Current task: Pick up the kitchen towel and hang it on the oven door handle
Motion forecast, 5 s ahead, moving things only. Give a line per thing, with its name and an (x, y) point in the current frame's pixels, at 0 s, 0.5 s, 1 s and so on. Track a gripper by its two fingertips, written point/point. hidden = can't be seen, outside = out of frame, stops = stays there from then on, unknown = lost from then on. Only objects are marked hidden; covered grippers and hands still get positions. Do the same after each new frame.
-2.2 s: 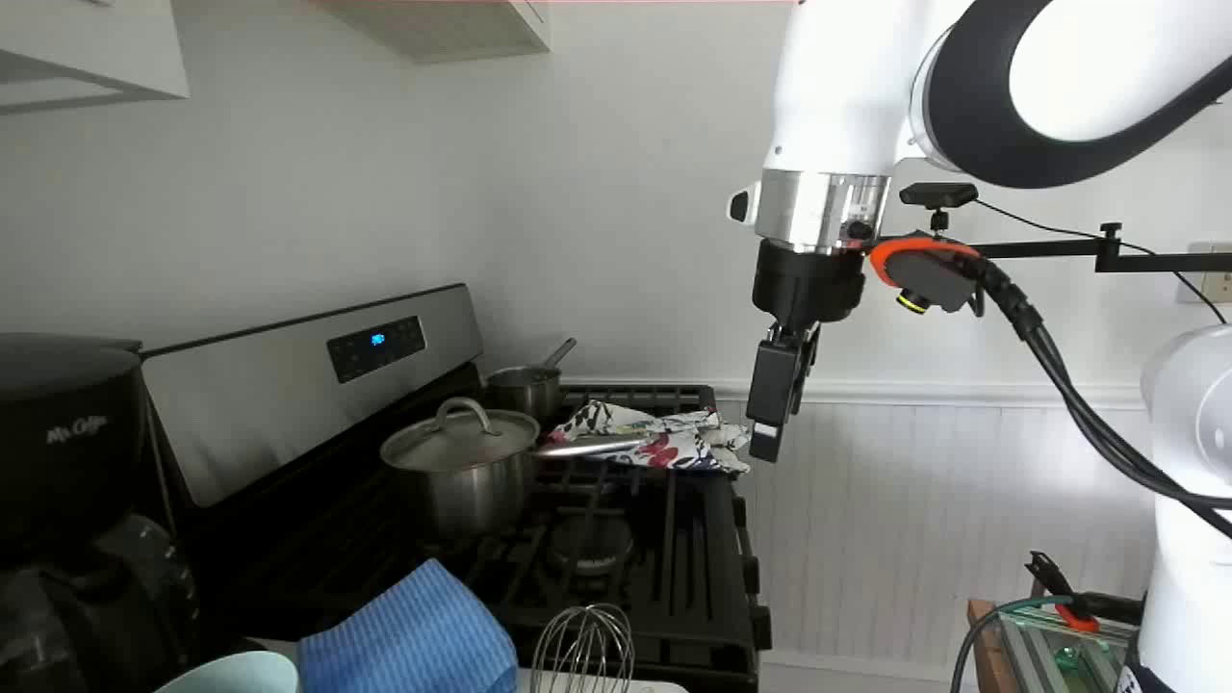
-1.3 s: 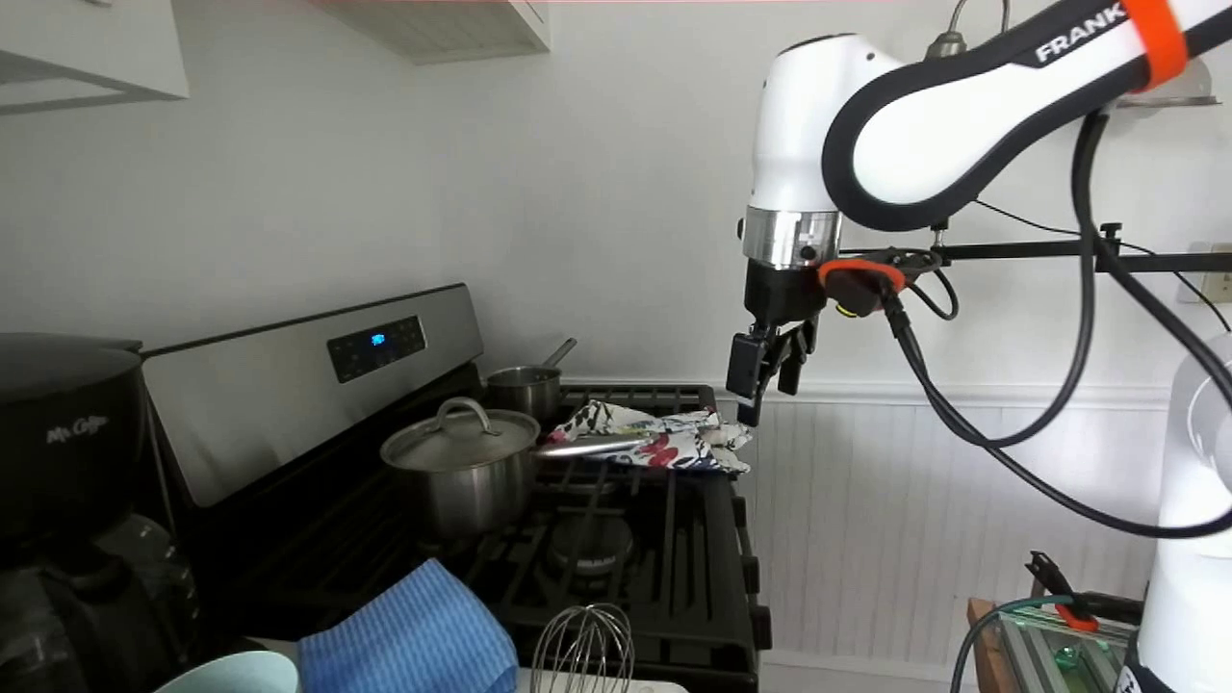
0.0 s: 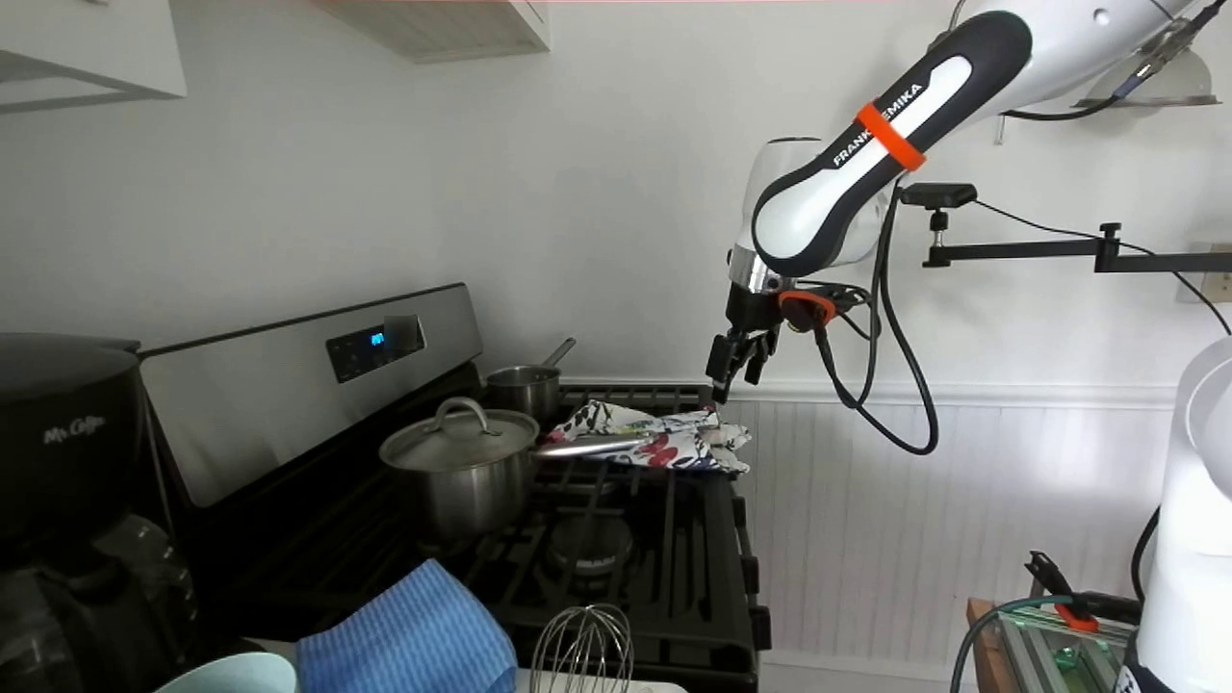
floral kitchen towel: (649, 437) (649, 437) (649, 437) (649, 437) (649, 437) (649, 437) (656, 429) (662, 416) (666, 379) (691, 334) (727, 295)
gripper: (750, 383)/(720, 401) (746, 390)/(715, 410) (735, 412)/(715, 426) (713, 418)/(708, 420) (703, 413)/(689, 419) (700, 415)/(688, 419) (696, 398)/(694, 399) (714, 348)/(713, 349) (722, 269)/(721, 270) (728, 183)/(727, 183) (739, 100)/(738, 101)

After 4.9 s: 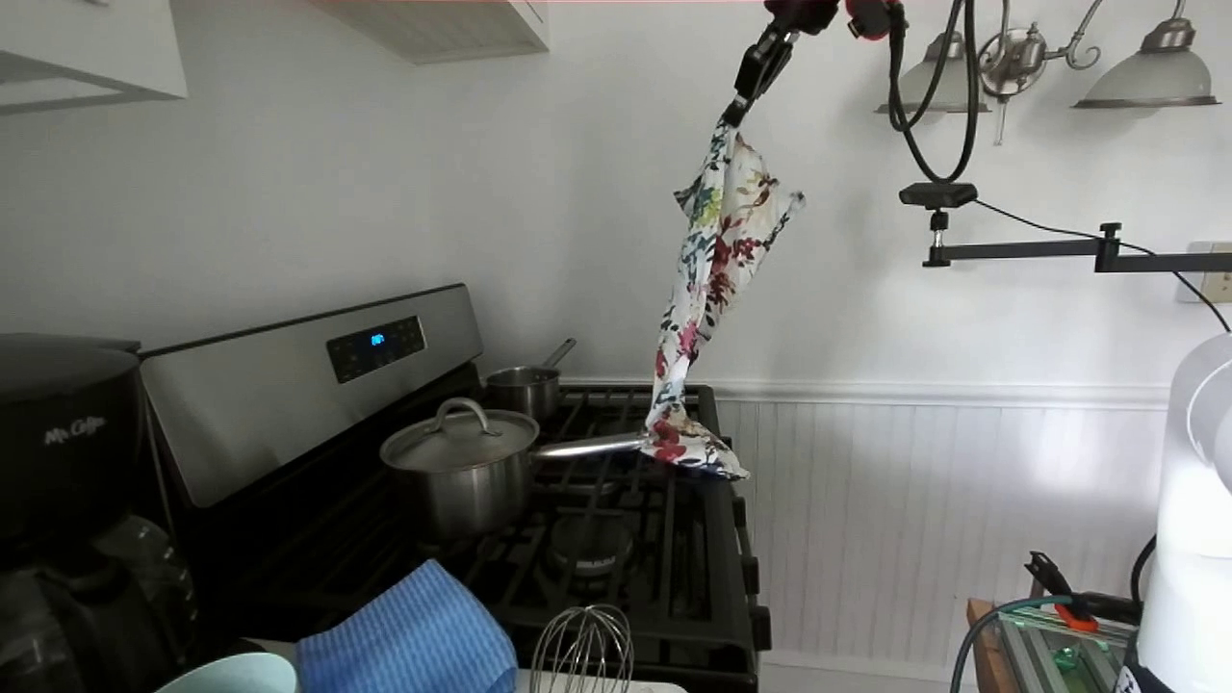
floral kitchen towel: (710, 296) (773, 289) (778, 298) (770, 319) (769, 340) (765, 360) (752, 371) (748, 362) (742, 363) (740, 388) (745, 398)
gripper: (733, 121)/(732, 122) (767, 67)/(766, 67) (779, 73)/(778, 73) (777, 108)/(776, 108) (779, 139)/(778, 139) (764, 158)/(763, 159) (746, 174)/(745, 174) (745, 164)/(743, 165) (731, 169)/(730, 170) (726, 216)/(725, 216) (750, 258)/(749, 258)

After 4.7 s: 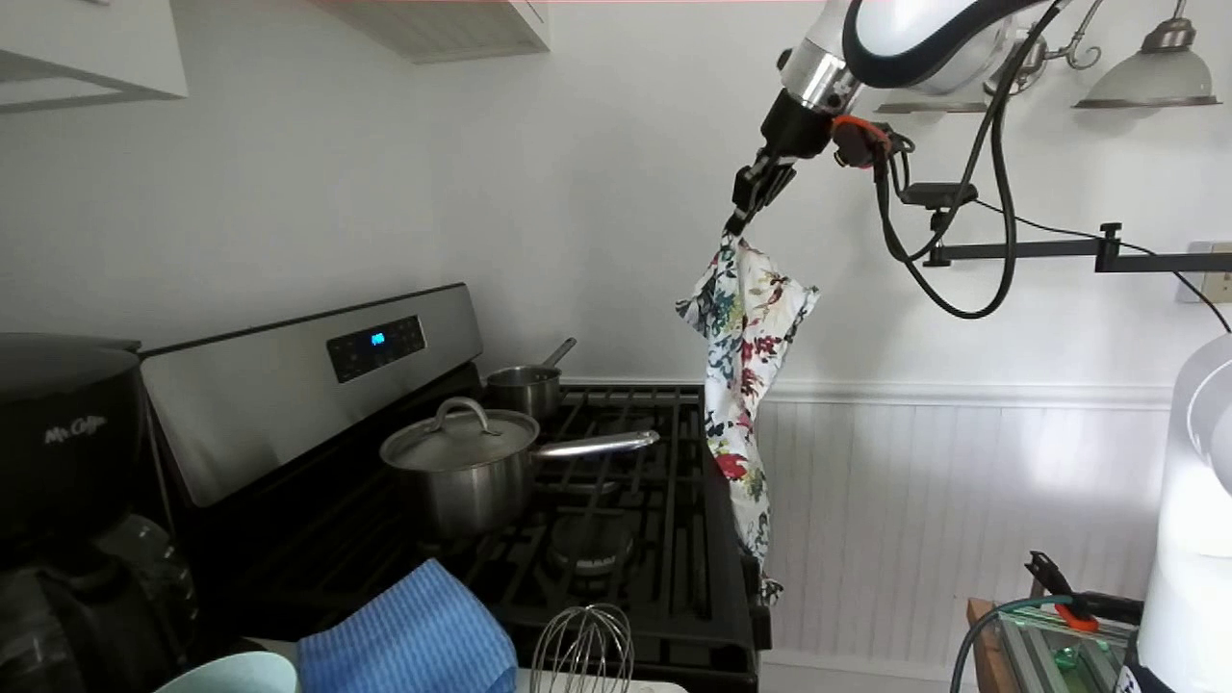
floral kitchen towel: (741, 397) (746, 399) (750, 397) (745, 371) (729, 348) (732, 389) (744, 425) (754, 455) (762, 476) (773, 493) (788, 507)
gripper: (735, 231)/(733, 232) (757, 266)/(756, 267) (748, 223)/(746, 223) (732, 167)/(730, 165) (708, 138)/(705, 136) (709, 195)/(707, 193) (726, 254)/(724, 253) (752, 303)/(750, 303) (766, 323)/(765, 323) (786, 352)/(785, 352) (834, 362)/(833, 363)

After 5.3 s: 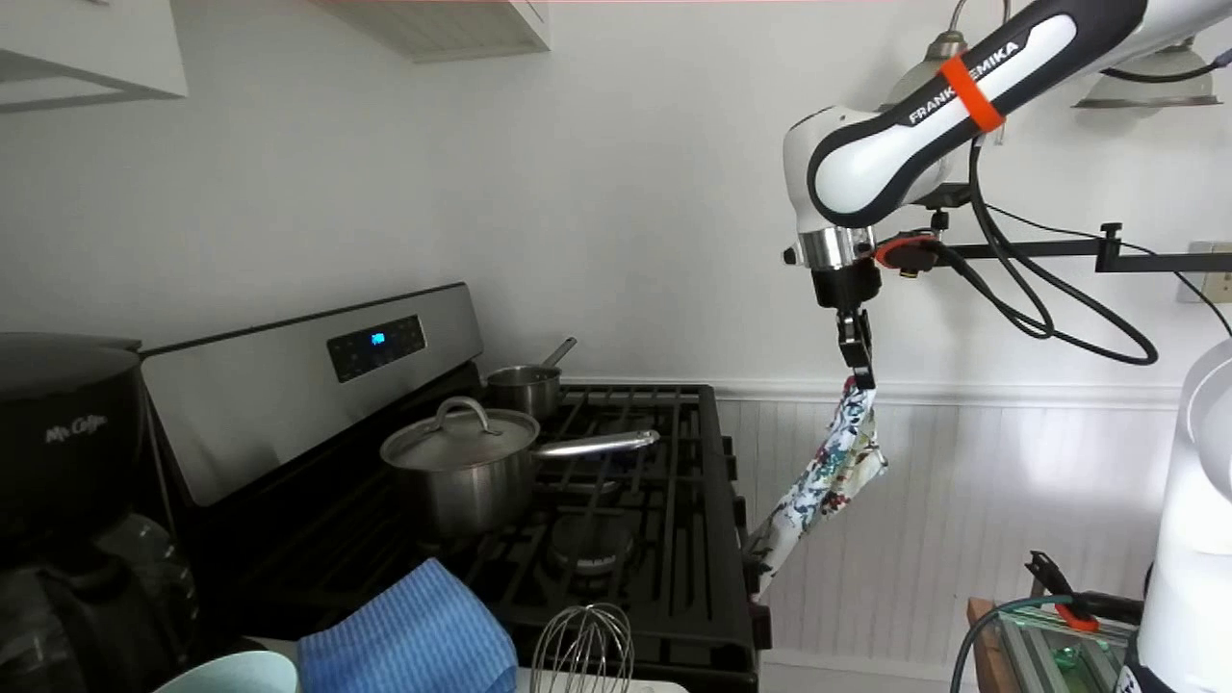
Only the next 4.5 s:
floral kitchen towel: (801, 524) (816, 554) (814, 581) (816, 589) (815, 605) (814, 623) (766, 641) stops
gripper: (866, 386)/(866, 387) (901, 459)/(901, 460) (902, 498)/(902, 499) (906, 509)/(906, 511) (922, 565)/(922, 567) (917, 589)/(917, 599) (907, 580)/(911, 612) (878, 536)/(880, 573) (860, 497)/(852, 524) (839, 460)/(827, 479)

